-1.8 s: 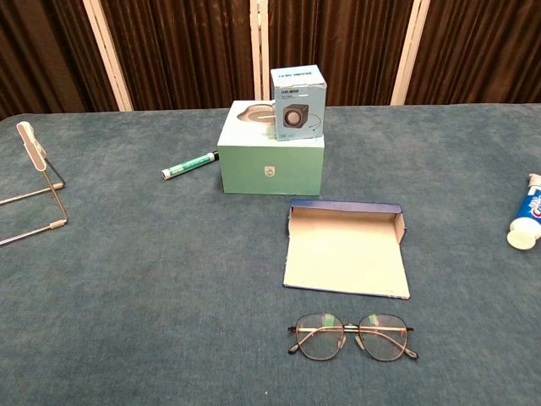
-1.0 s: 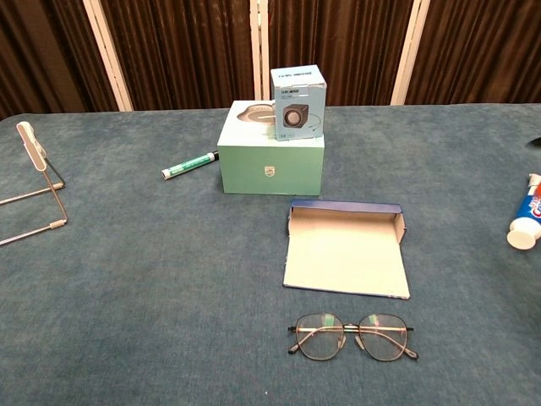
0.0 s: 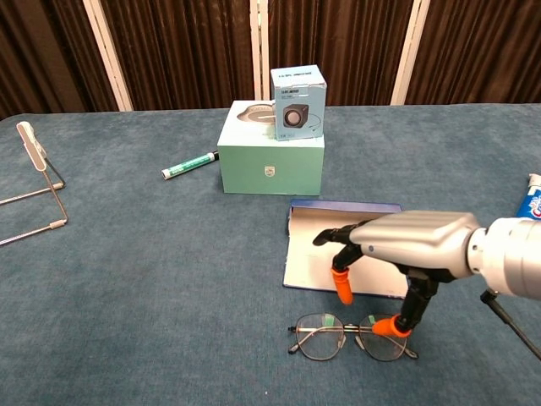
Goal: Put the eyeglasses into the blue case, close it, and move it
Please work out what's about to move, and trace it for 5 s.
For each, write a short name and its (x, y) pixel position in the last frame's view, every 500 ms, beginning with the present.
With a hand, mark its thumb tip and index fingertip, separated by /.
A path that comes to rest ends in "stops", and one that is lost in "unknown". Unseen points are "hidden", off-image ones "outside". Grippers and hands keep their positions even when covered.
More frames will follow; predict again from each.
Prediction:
metal-framed eyeglasses: (352, 338) (352, 338) (353, 339) (352, 341) (343, 275) (360, 234) (351, 233) (351, 233) (352, 228) stops
robot hand with orange fingertips: (374, 329)/(347, 302) (366, 336)/(347, 314) (360, 345)/(350, 327) (353, 338)/(353, 329) (342, 270)/(342, 265) (355, 229)/(356, 225) (353, 233)/(333, 187) (354, 245)/(323, 167) (352, 235)/(328, 171) (351, 228)/(332, 173) (364, 235)/(337, 175)

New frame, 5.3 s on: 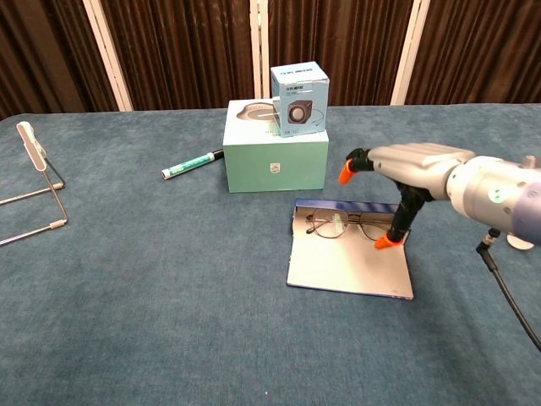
metal-framed eyeglasses: (355, 225) (355, 225) (355, 225) (355, 225) (355, 224) (351, 217) (345, 205) (343, 203) (357, 231) (373, 278) (365, 293)
blue glasses case: (350, 249) (350, 249) (350, 249) (350, 249) (350, 248) (347, 234) (343, 213) (342, 209) (358, 237) (376, 279) (361, 291)
robot hand with orange fingertips: (377, 245)/(341, 182) (371, 297)/(336, 257) (365, 301)/(332, 266) (361, 300)/(330, 268) (360, 298)/(330, 267) (358, 273)/(333, 246) (356, 234)/(337, 214) (356, 228)/(347, 217) (382, 250)/(376, 241) (410, 276)/(398, 265) (386, 276)/(370, 264)

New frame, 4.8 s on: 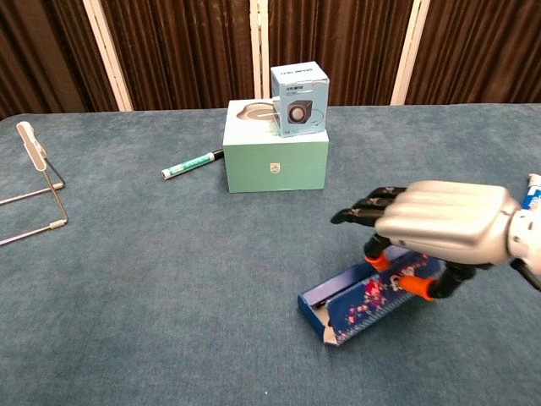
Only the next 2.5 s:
blue glasses case: (369, 293) (348, 289) (346, 288) (346, 288) (346, 288) (349, 284)
robot hand with orange fingertips: (401, 282)/(385, 270) (364, 266)/(348, 255) (354, 266)/(273, 184) (402, 316)/(307, 250) (368, 308)/(306, 273) (378, 302)/(290, 235)

